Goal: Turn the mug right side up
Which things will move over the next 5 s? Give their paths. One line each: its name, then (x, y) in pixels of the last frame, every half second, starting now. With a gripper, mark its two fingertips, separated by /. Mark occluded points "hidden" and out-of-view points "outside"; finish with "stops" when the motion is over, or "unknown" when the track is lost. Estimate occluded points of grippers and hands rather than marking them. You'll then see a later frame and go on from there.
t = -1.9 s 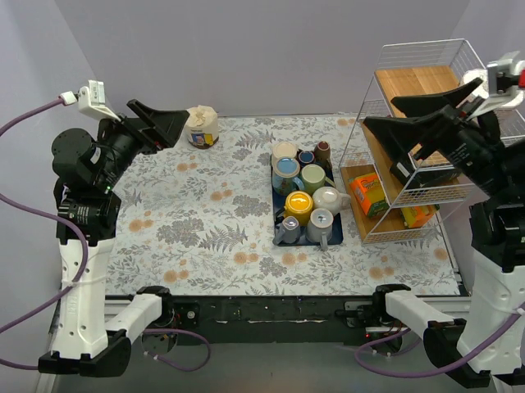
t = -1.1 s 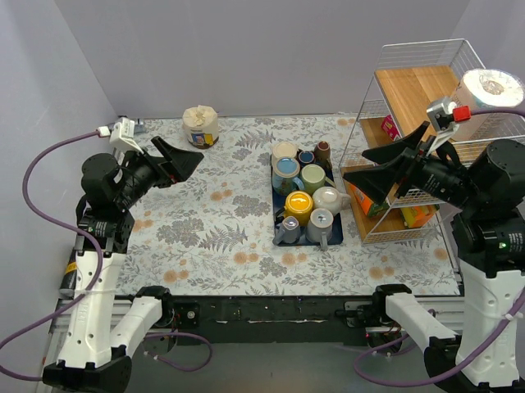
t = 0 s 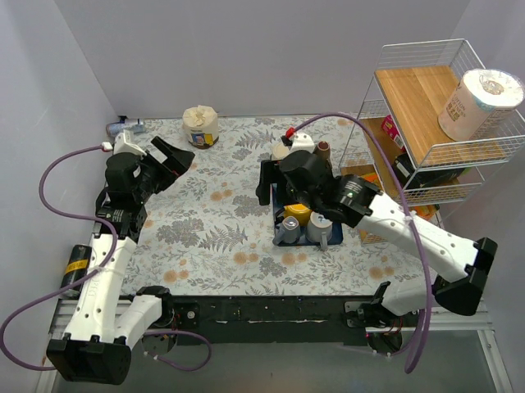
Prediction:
small blue-grey patterned mug: (288, 231) (288, 231) hidden hidden hidden hidden (266, 210) (257, 168) (251, 135) (250, 121) (248, 123)
robot's left gripper: (171, 170)/(191, 152) (171, 189)/(187, 166) (176, 188)/(197, 168) (169, 179)/(194, 161) (173, 180)/(199, 164) (176, 179)/(203, 164) (184, 178)/(209, 163) (198, 165)/(221, 157) (236, 156)/(245, 162) (248, 151)/(244, 158) (245, 147)/(240, 151)
robot's right gripper: (258, 190)/(287, 187) (275, 214)/(300, 226) (268, 227)/(284, 240) (274, 231)/(286, 243) (280, 233)/(289, 240) (287, 236)/(288, 236) (270, 222)/(272, 224) (252, 185)/(254, 185) (250, 148)/(252, 148) (248, 139)/(250, 139) (247, 141)/(248, 141)

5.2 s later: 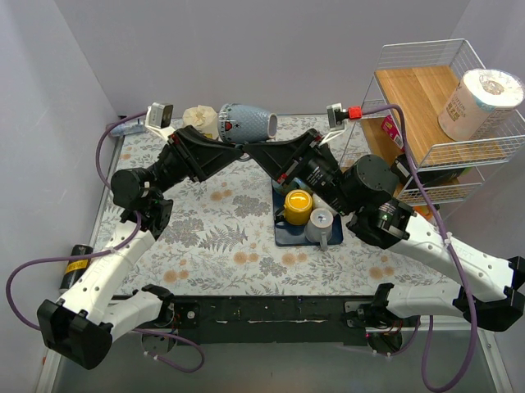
small blue-grey patterned mug: (247, 125) (245, 124) (234, 128) (223, 132) (216, 134) hidden hidden hidden hidden hidden (156, 177)
robot's left gripper: (244, 147)/(242, 149) (246, 147)/(244, 148) (246, 148)/(245, 148) (237, 142)/(239, 141) (193, 155)/(196, 154) (162, 178)/(165, 177) (154, 182)/(157, 181) (154, 190)/(157, 189) (147, 189)/(164, 181) (138, 177)/(165, 162) (148, 172)/(174, 158)
robot's right gripper: (247, 143)/(248, 143) (244, 144)/(245, 143) (243, 145)/(245, 144) (261, 166)/(282, 175) (266, 200)/(293, 199) (275, 208)/(303, 201) (288, 217)/(317, 212) (293, 222)/(322, 220) (296, 228)/(326, 225) (310, 236)/(340, 233) (318, 238)/(340, 236)

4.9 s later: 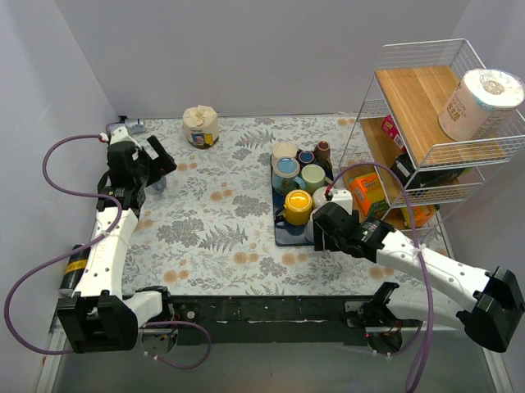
light grey footed mug: (320, 227) (320, 227) (320, 227) (311, 214) (293, 189) (271, 160) (259, 144) stops
robot's left gripper: (145, 173)/(171, 158) (157, 171)/(181, 157) (160, 171)/(184, 157) (182, 170)/(200, 159) (203, 167)/(214, 161) (245, 184)/(246, 185) (262, 170)/(259, 168) (262, 163)/(261, 163) (261, 164)/(260, 163) (261, 167)/(260, 166) (258, 162)/(258, 162)
robot's right gripper: (319, 240)/(343, 238) (320, 234)/(329, 233) (324, 236)/(324, 236) (321, 228)/(322, 228) (304, 205)/(304, 205) (275, 172)/(275, 172) (264, 152)/(264, 152) (261, 155)/(261, 155) (261, 156)/(262, 156) (263, 163)/(263, 163) (259, 167)/(269, 169)

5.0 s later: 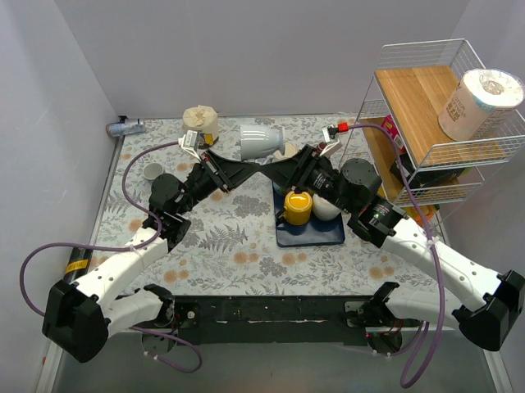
light grey footed mug: (262, 142) (232, 133) hidden hidden hidden hidden (179, 167) stops
robot's left gripper: (259, 164)/(259, 163) (230, 153)/(234, 151) (197, 186)/(200, 185) (178, 188)/(182, 186) (181, 184)/(184, 183) (174, 177)/(195, 171) (181, 161)/(208, 153) (189, 172)/(215, 167) (187, 175)/(211, 167) stops
robot's right gripper: (260, 166)/(269, 168) (267, 189)/(286, 192) (278, 201)/(300, 205) (279, 205)/(303, 208) (282, 212)/(306, 215) (289, 218)/(315, 222) (289, 209)/(315, 217) (278, 200)/(299, 216) (279, 210)/(293, 227) (283, 210)/(295, 226) (285, 213)/(291, 222)

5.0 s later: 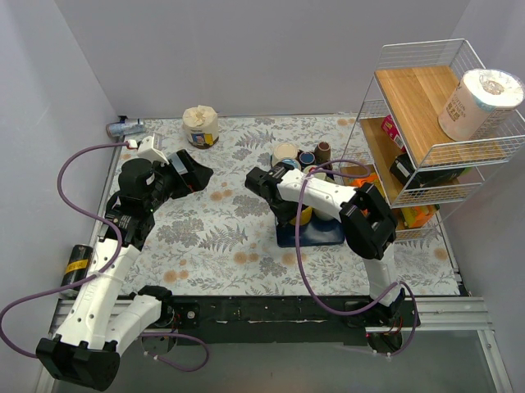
yellow mug with black handle: (299, 209) (298, 210) (289, 204) (273, 177) (260, 144) (256, 131) (249, 128) (246, 131) (247, 139) stops
robot's left gripper: (186, 177)/(212, 170) (186, 177)/(212, 169) (189, 175)/(214, 168) (205, 162)/(225, 154) (230, 157)/(237, 158) (240, 162)/(239, 162) (247, 159)/(244, 161) (247, 158)/(244, 161) (248, 165)/(246, 168) (248, 165)/(247, 166) (250, 160)/(250, 159)
robot's right gripper: (285, 214)/(291, 221) (286, 215)/(287, 216) (280, 216)/(281, 217) (266, 194)/(268, 195) (256, 162)/(257, 162) (252, 153)/(253, 153) (246, 154)/(247, 154) (243, 156)/(244, 156) (246, 166)/(247, 165) (249, 168)/(250, 167) (243, 181)/(258, 175)

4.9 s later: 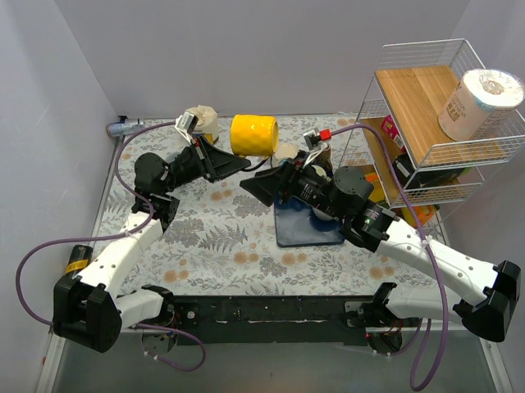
yellow mug with black handle: (253, 137) (227, 156) (210, 162) stops
robot's left gripper: (250, 161)/(249, 160) (227, 164)/(230, 162) (202, 182)/(205, 181) (204, 177)/(208, 176) (205, 176)/(209, 175) (198, 169)/(218, 166) (199, 152)/(227, 146) (204, 162)/(231, 157) (204, 167)/(231, 162) stops
robot's right gripper: (242, 180)/(255, 173) (262, 197)/(284, 198) (270, 206)/(293, 207) (273, 210)/(298, 210) (278, 209)/(303, 211) (280, 214)/(305, 213) (282, 193)/(305, 185) (282, 188)/(302, 178) (281, 190)/(299, 180) (290, 192)/(300, 187) (293, 190)/(297, 188)

